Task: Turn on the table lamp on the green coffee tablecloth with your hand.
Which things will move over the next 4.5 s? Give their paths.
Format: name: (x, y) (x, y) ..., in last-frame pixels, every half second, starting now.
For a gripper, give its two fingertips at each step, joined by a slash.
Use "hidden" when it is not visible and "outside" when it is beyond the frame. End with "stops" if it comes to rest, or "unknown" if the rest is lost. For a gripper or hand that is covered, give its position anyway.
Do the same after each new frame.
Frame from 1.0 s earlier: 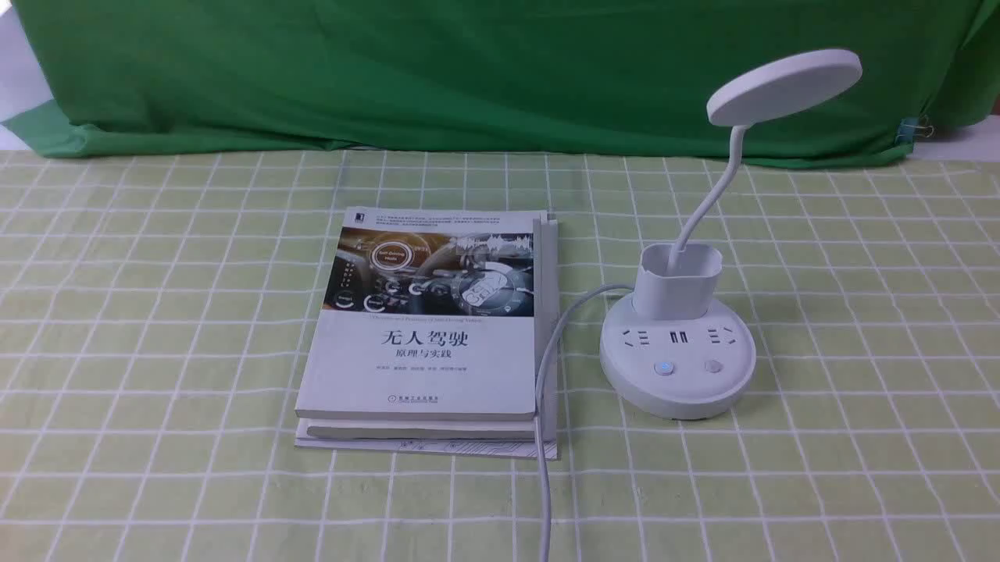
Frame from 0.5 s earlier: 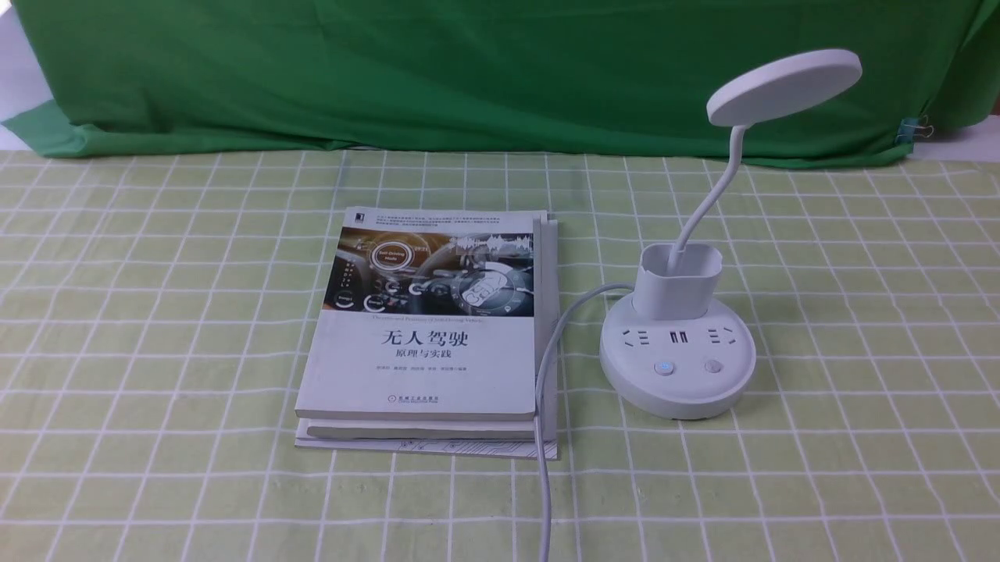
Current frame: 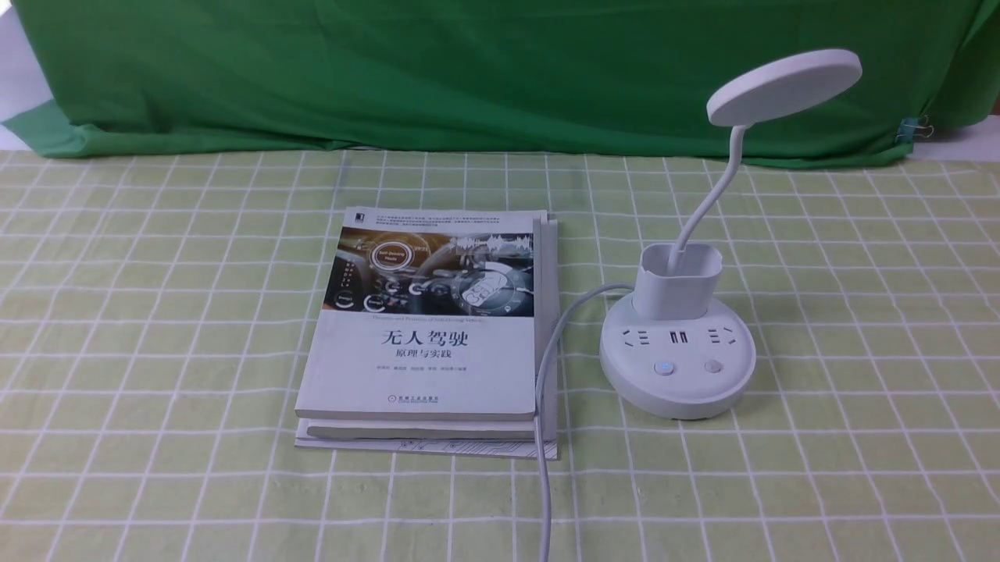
black robot gripper: outside outside outside (828, 393)/(822, 365) (694, 379)/(684, 359) (680, 372)/(670, 351) (680, 362)/(671, 342) (678, 350)/(669, 331) (757, 396)/(746, 371) (908, 451)/(902, 420)

